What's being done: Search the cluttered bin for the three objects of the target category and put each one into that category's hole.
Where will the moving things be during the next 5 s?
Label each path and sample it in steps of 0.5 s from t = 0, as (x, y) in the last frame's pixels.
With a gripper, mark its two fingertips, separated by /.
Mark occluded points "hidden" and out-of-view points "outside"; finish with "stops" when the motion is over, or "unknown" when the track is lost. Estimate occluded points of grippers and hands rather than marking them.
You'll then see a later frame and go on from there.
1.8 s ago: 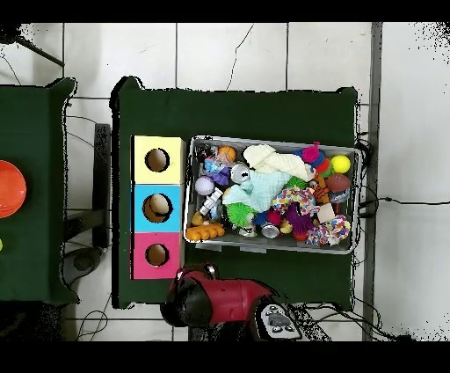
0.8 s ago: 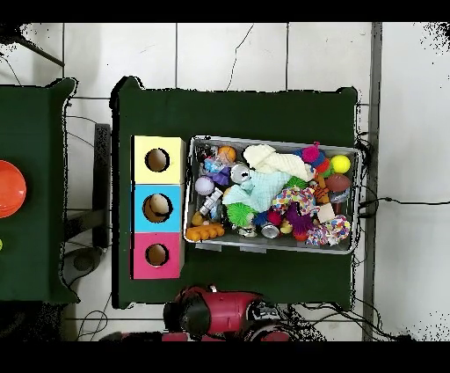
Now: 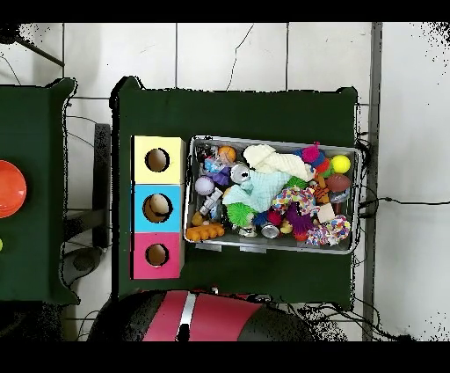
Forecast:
gripper: (197, 290)/(209, 287) (198, 291)/(210, 287) (199, 292)/(211, 288) (199, 292)/(211, 288) (199, 292)/(211, 288) (201, 294)/(213, 291) (203, 288)/(216, 285) (199, 289)/(212, 287) (191, 315)/(205, 311) (188, 322)/(202, 318) (189, 314)/(202, 310)

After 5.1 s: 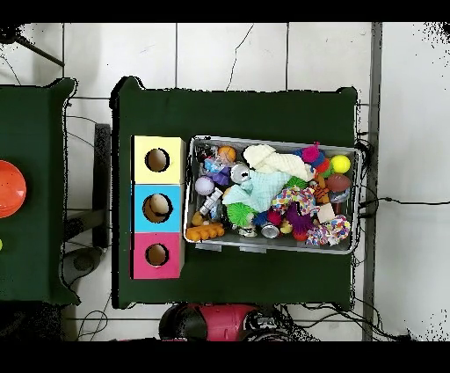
gripper: (190, 311)/(203, 308) (192, 299)/(205, 295) (192, 281)/(205, 278) (194, 279)/(206, 275) (196, 264)/(209, 261) (198, 251)/(210, 248) (198, 249)/(210, 245) (198, 249)/(211, 246) (196, 249)/(209, 246) (194, 253)/(206, 250) (192, 283)/(205, 280)

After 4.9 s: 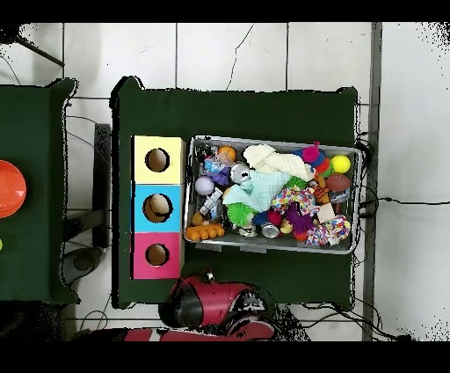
gripper: (194, 270)/(206, 266) (188, 317)/(201, 313) (186, 344)/(200, 341) (184, 355)/(199, 353) (179, 348)/(195, 347) (175, 345)/(191, 343) (173, 327)/(189, 324) (170, 308)/(186, 305) (169, 293)/(184, 290) (169, 279)/(185, 275) (171, 266)/(186, 262)

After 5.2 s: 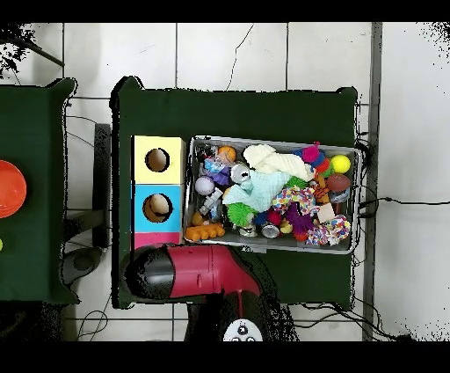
gripper: (172, 250)/(187, 246) (173, 234)/(188, 230) (179, 217)/(194, 214) (202, 205)/(218, 204) (232, 207)/(247, 206) (250, 207)/(264, 205) (248, 215)/(262, 212) (242, 225)/(255, 222) (238, 225)/(251, 222) (238, 220)/(251, 217) (238, 220)/(250, 216)

